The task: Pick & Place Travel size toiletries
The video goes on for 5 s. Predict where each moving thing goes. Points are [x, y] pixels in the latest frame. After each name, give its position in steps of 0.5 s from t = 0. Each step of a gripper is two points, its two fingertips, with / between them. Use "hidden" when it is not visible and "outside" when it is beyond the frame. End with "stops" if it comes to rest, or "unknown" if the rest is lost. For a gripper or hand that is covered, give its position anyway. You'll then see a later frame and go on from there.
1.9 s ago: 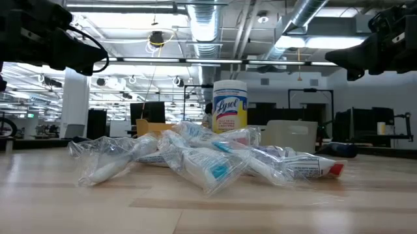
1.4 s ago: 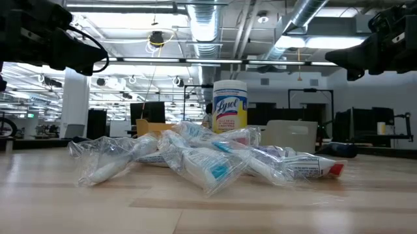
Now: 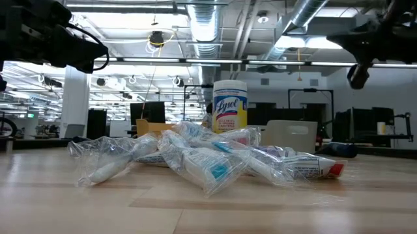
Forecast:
dark navy toiletry tube: [337, 150] [337, 150] [337, 150] [337, 150] [344, 147] [368, 115] [365, 39] hidden hidden hidden hidden
robot's left gripper: [107, 51]/[107, 51] [107, 48]/[107, 48] [108, 48]/[108, 48] [108, 48]/[108, 48] [108, 47]/[108, 47] [108, 47]/[108, 47] [108, 46]/[108, 46] [109, 44]/[109, 44] [109, 41]/[109, 41] stops
robot's right gripper: [326, 39]/[326, 39] [319, 61]/[319, 61] [327, 108]/[337, 105] [335, 150]/[350, 147] [350, 157]/[355, 156] [369, 121]/[374, 122] [413, 20]/[416, 28] outside outside [326, 4]/[338, 32] [263, 93]/[249, 93]

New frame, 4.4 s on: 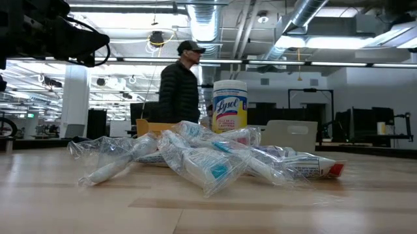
robot's left gripper: [109, 40]/[109, 40] [109, 40]/[109, 40] [109, 39]/[109, 39] [109, 39]/[109, 39] [109, 38]/[109, 38] [109, 37]/[109, 37] [109, 34]/[109, 34] [109, 31]/[109, 31] [106, 2]/outside [134, 25]/[137, 19] [94, 106]/[107, 107]
robot's right gripper: outside/[385, 21] [267, 75]/[256, 78] [253, 134]/[233, 129] [251, 154]/[234, 150] [247, 152]/[240, 150] [223, 33]/[221, 36] outside outside outside outside outside

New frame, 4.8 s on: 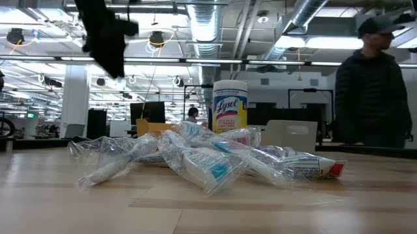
dark navy toiletry tube: [87, 143] [87, 143] [87, 143] [87, 143] [115, 98] [142, 53] hidden hidden hidden hidden hidden
robot's left gripper: [115, 80]/[122, 79] [87, 125]/[104, 123] [77, 147]/[95, 147] [82, 147]/[92, 147] [93, 143]/[100, 141] [132, 56]/[134, 44] outside outside outside outside outside
robot's right gripper: outside outside outside outside outside outside/[308, 23] outside outside outside outside outside

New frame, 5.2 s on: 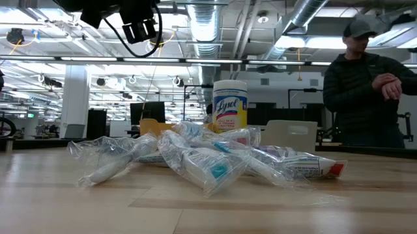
robot's left gripper: outside [148, 54]/[137, 23] [135, 108]/[129, 102] [139, 143]/[134, 144] [133, 149]/[132, 149] [165, 68]/[166, 62] outside outside outside outside outside
robot's right gripper: outside outside outside outside outside outside outside/[254, 5] outside outside outside outside

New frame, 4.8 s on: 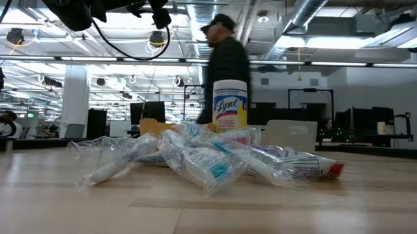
dark navy toiletry tube: hidden hidden hidden hidden hidden hidden hidden hidden hidden [207, 50] [214, 19]
robot's left gripper: outside [200, 2]/outside [193, 65]/[192, 49] [206, 93]/[205, 88] [202, 105]/[201, 102] [205, 114]/[203, 114] [203, 138]/[200, 140] [193, 149]/[187, 151] [191, 147]/[190, 148] [210, 70]/[210, 69] [222, 8]/[223, 6]
robot's right gripper: outside outside outside outside outside outside outside outside outside outside/[350, 7] outside

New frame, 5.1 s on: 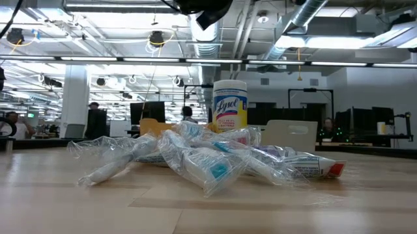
robot's left gripper: [222, 7]/[223, 5] [222, 8]/[223, 6] [223, 7]/[224, 5] [216, 33]/[220, 24] [220, 74]/[225, 66] [208, 88]/[207, 80] [177, 116]/[172, 111] [169, 137]/[166, 137] [167, 149]/[164, 149] [166, 153]/[164, 154] [180, 98]/[181, 97]
robot's right gripper: outside/[252, 1] outside/[230, 9] outside outside outside outside outside outside outside outside outside

